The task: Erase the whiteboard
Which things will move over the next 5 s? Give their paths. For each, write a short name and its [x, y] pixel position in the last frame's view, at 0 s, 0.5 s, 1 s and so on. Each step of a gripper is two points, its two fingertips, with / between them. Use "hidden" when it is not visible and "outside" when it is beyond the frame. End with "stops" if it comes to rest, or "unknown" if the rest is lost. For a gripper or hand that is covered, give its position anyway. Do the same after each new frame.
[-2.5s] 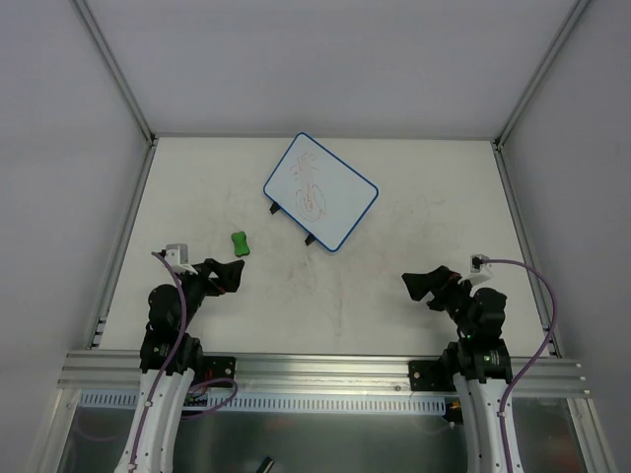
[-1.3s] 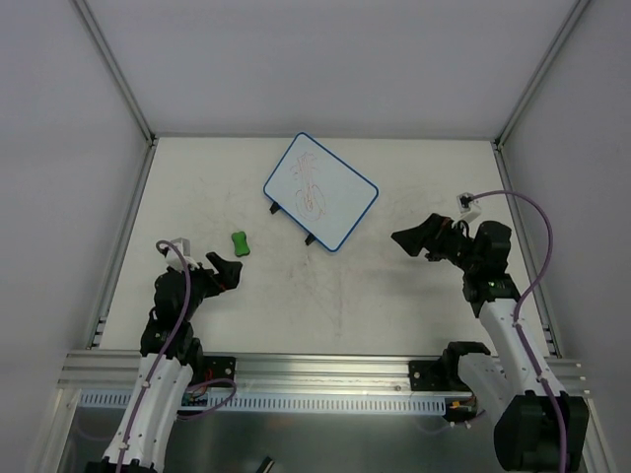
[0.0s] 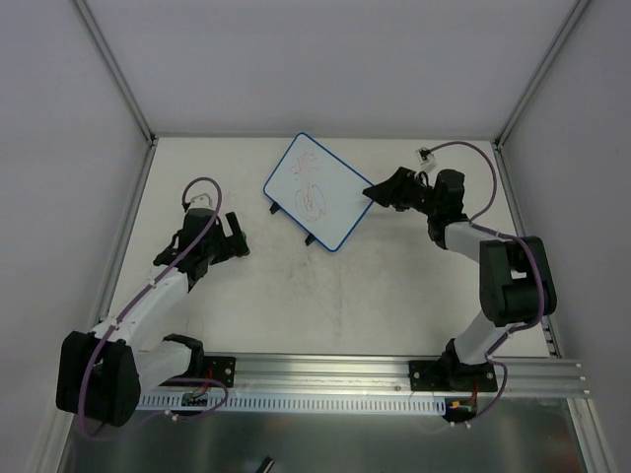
left gripper: [243, 234]/[247, 253] [251, 246]/[231, 253] [251, 244]/[230, 252] [252, 243]/[229, 251] [254, 243]/[224, 253] [256, 240]/[214, 251] [254, 241]/[215, 251] [253, 242]/[218, 251] [251, 239]/[221, 247] [249, 239]/[229, 245] [251, 231]/[230, 237]
right gripper: [363, 191]/[382, 205] [362, 190]/[379, 204] [360, 188]/[377, 203] [360, 189]/[373, 200] [359, 189]/[367, 196] stops

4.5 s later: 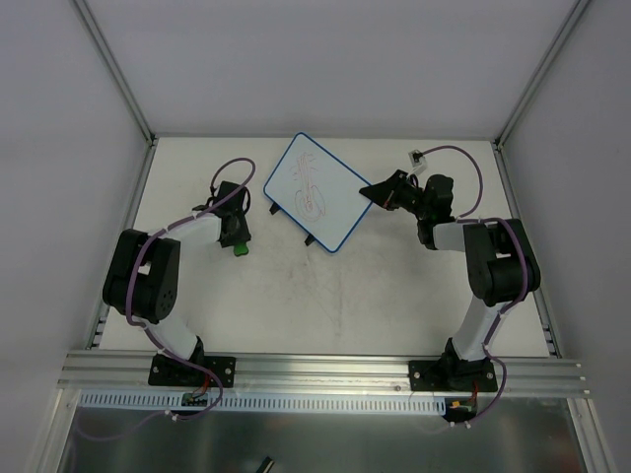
green bone-shaped eraser: [240, 243] [242, 235] [255, 178] [279, 161] [290, 160] [295, 159] [305, 157] [322, 160] [308, 161] [292, 164] [287, 166]
left gripper: [249, 239]/[229, 245] [251, 232]/[230, 237] [262, 175]/[248, 182] [285, 159]/[271, 165] [296, 158]/[282, 164] [301, 157]/[287, 163] [310, 156]/[296, 160] [326, 161]/[313, 160] [312, 161]/[300, 164] [297, 162]/[284, 168] [293, 163]/[280, 170]

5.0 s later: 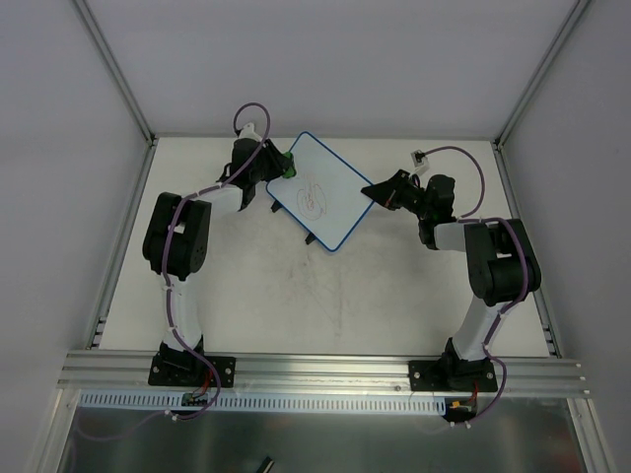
green bone-shaped eraser: [287, 166] [303, 169] [332, 176] [335, 180] [313, 179] [298, 182] [293, 186] [302, 191] [319, 195] [334, 200] [327, 200]
left gripper: [293, 163]/[280, 170] [309, 169]/[295, 172] [336, 178]/[323, 176] [339, 182]/[326, 180] [318, 178]/[306, 181] [303, 179]/[291, 186] [298, 183]/[286, 191] [309, 191]/[295, 195] [325, 195]/[312, 197] [339, 201]/[326, 201] [331, 201]/[319, 203]

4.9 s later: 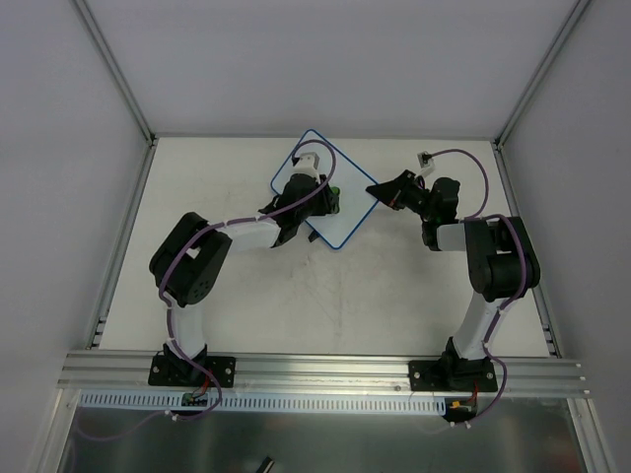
green bone-shaped eraser: [332, 200] [305, 201] [294, 207] [294, 206] [303, 206] [324, 207] [343, 211] [327, 198] [265, 237] [256, 253] [263, 256]
left gripper: [337, 201]/[324, 202] [309, 199]/[297, 206] [298, 204]/[287, 212] [298, 203]/[287, 211] [308, 204]/[295, 210] [329, 207]/[317, 209] [347, 213]/[335, 211] [333, 199]/[319, 198] [270, 237]/[256, 240] [262, 250]/[245, 254] [271, 250]/[247, 254]

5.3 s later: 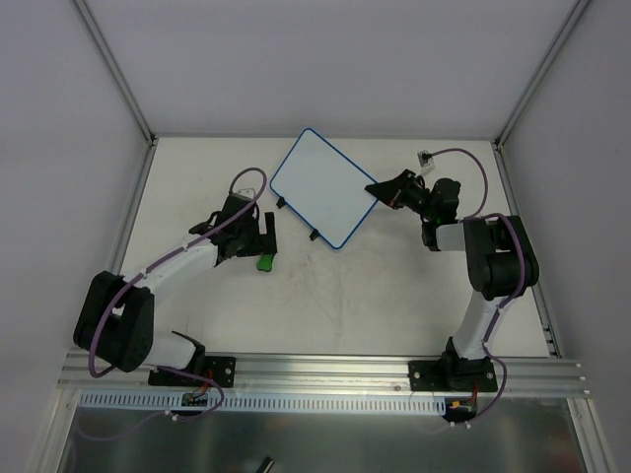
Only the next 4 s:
left gripper: [276, 250]/[248, 254] [264, 242]/[258, 261] [253, 243]/[249, 266] [249, 243]/[247, 268] [247, 243]/[245, 269] [244, 244]/[244, 269] [239, 246]/[242, 272] stops
right gripper: [365, 187]/[369, 192] [365, 187]/[369, 192] [363, 187]/[372, 195] [360, 185]/[380, 202] [374, 191]/[393, 212] [400, 205]/[412, 229] [425, 227]/[426, 252] [437, 242]/[430, 265] [443, 240]/[434, 265]

